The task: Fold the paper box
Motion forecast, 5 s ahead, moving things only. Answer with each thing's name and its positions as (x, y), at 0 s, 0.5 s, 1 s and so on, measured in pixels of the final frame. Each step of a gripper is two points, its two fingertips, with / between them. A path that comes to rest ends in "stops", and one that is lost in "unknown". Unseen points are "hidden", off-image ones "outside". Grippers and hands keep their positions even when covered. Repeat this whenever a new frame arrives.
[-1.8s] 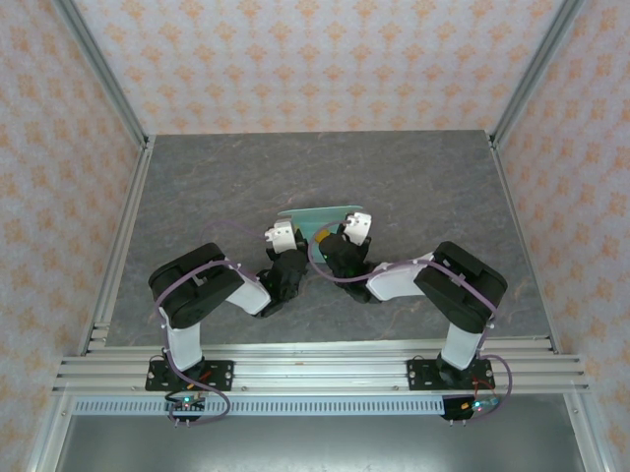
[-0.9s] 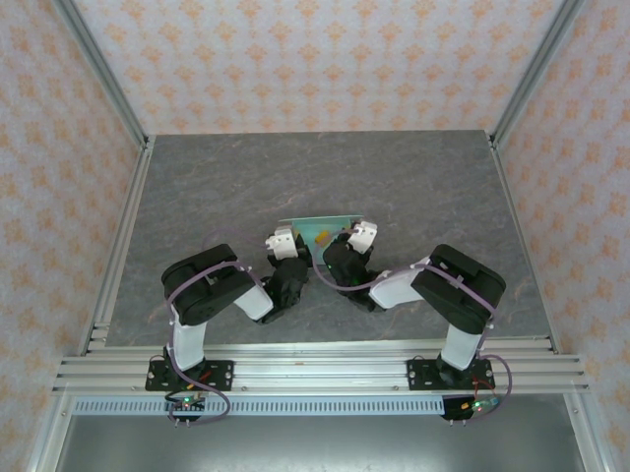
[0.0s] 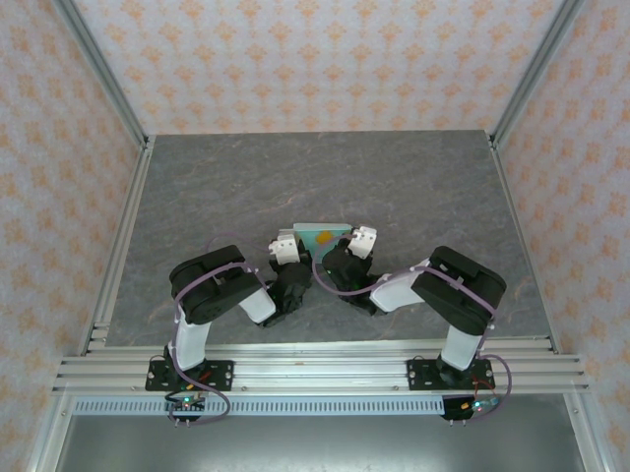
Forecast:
robot's left gripper: (294, 238)/(294, 238) (293, 240)/(293, 240) (292, 240)/(292, 240) (291, 240)/(291, 240) (288, 241)/(288, 241) (289, 241)/(289, 241) (288, 241)/(288, 241) (288, 243)/(289, 243) (279, 247)/(290, 246) (269, 251)/(285, 250) (248, 252)/(268, 251)
robot's right gripper: (350, 234)/(354, 235) (349, 234)/(359, 236) (348, 241)/(362, 243) (351, 246)/(369, 247) (350, 247)/(371, 247) (349, 189)/(373, 191) (326, 213)/(351, 213) (330, 225)/(354, 226) stops

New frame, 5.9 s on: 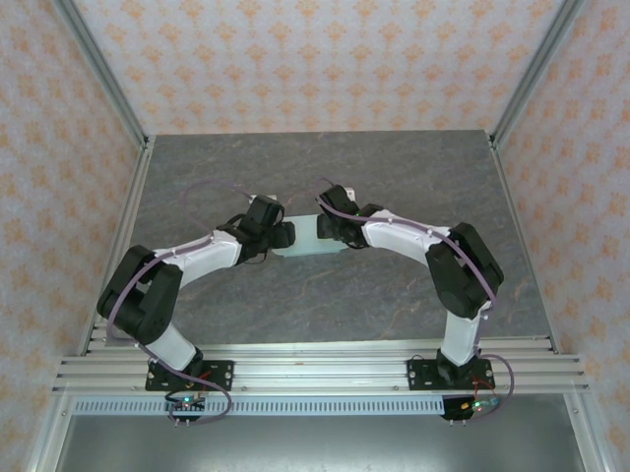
mint green paper box: (309, 236) (311, 237) (312, 237) (315, 240) (318, 243) (322, 245) (324, 246) (323, 243) (328, 237) (337, 238) (339, 235)
robot's left gripper: (270, 233)/(288, 232) (272, 238)/(290, 237) (261, 219)/(282, 218) (283, 214)/(300, 215) (285, 235)/(300, 236) (286, 236)/(301, 237) (288, 237)/(304, 238) (291, 238)/(305, 238) (301, 240)/(314, 239) (312, 239)/(325, 239) (318, 238)/(331, 238)
robot's right gripper: (326, 227)/(348, 226) (325, 228)/(346, 226) (324, 226)/(343, 220) (324, 226)/(343, 220) (327, 222)/(347, 216) (352, 234)/(375, 235) (339, 251)/(351, 257) (340, 245)/(342, 246) (343, 234)/(344, 235) (351, 233)/(352, 234) (353, 226)/(354, 227)

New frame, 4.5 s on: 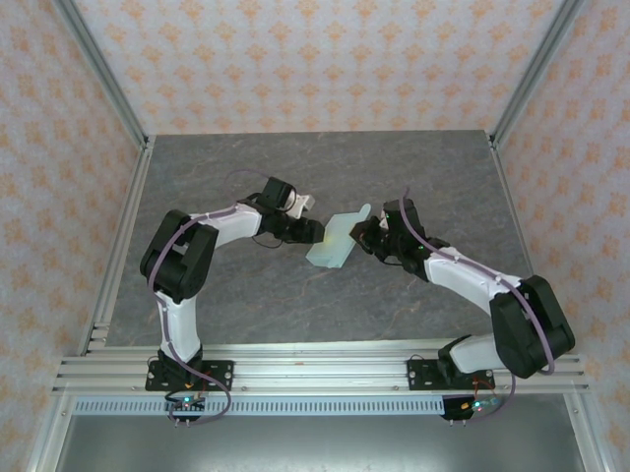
mint green paper box: (337, 238) (339, 235) (342, 232) (339, 227) (332, 223) (333, 223) (334, 224) (334, 224) (334, 224) (333, 223) (326, 215)
robot's left gripper: (311, 239)/(325, 239) (318, 238)/(331, 238) (320, 235)/(333, 235) (311, 227)/(328, 229) (291, 222)/(310, 225) (289, 229)/(307, 239) (306, 232)/(326, 259) (318, 228)/(336, 257) (327, 226)/(341, 245) (327, 232)/(335, 244) (312, 223)/(321, 233)
robot's right gripper: (351, 233)/(352, 234) (353, 226)/(354, 227) (349, 218)/(350, 219) (346, 211)/(347, 212) (344, 210)/(345, 211) (345, 211)/(346, 211) (346, 211)/(346, 211) (346, 211)/(347, 211) (346, 211)/(347, 211) (344, 210)/(347, 212) (354, 190)/(365, 198)

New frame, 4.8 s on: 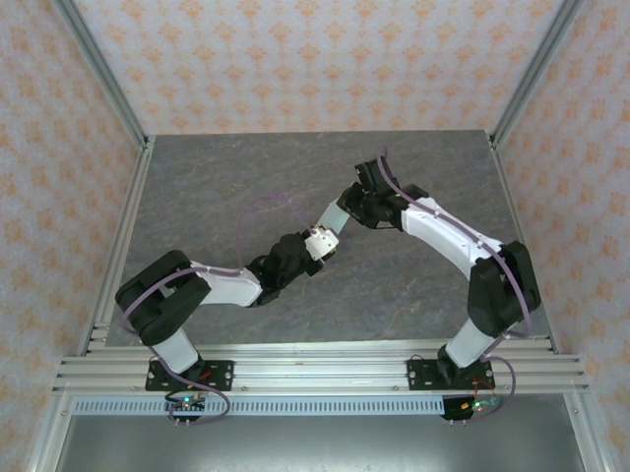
mint green paper box: (333, 221) (317, 206) (317, 225) (328, 233) stops
robot's left gripper: (322, 231)/(330, 242) (300, 220)/(309, 230) (296, 229)/(301, 240) (310, 232)/(312, 243) stops
robot's right gripper: (343, 203)/(351, 209) (353, 186)/(368, 188) (357, 201)/(366, 189) (356, 213)/(365, 198) (361, 222)/(369, 208) (361, 226)/(367, 217) (364, 223)/(365, 220) (360, 222)/(361, 220) (360, 219)/(360, 219) (361, 221)/(361, 221) (364, 225)/(364, 225)

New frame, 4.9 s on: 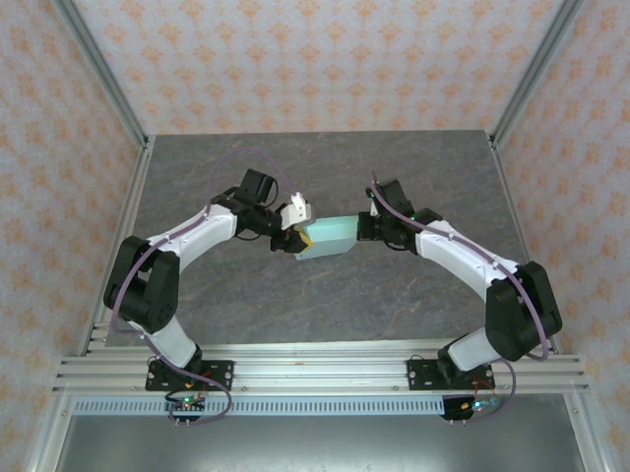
robot's left gripper: (310, 233)/(311, 243) (312, 233)/(312, 243) (308, 232)/(310, 244) (303, 229)/(307, 241) (303, 228)/(306, 240) (302, 227)/(306, 240) (303, 226)/(307, 238) (301, 224)/(306, 240) (292, 218)/(299, 234) (305, 202)/(309, 213) (314, 210)/(314, 211)

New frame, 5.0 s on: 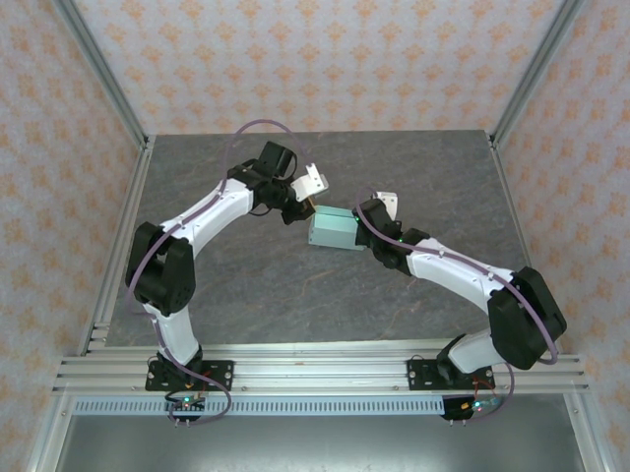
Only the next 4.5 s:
robot's right gripper: (374, 225)/(374, 225) (371, 225)/(371, 225) (369, 224)/(369, 224) (369, 223)/(369, 223) (368, 222)/(368, 222) (366, 221)/(366, 221) (366, 222)/(366, 222) (357, 230)/(371, 230) (367, 202)/(386, 205) (356, 208)/(373, 214)

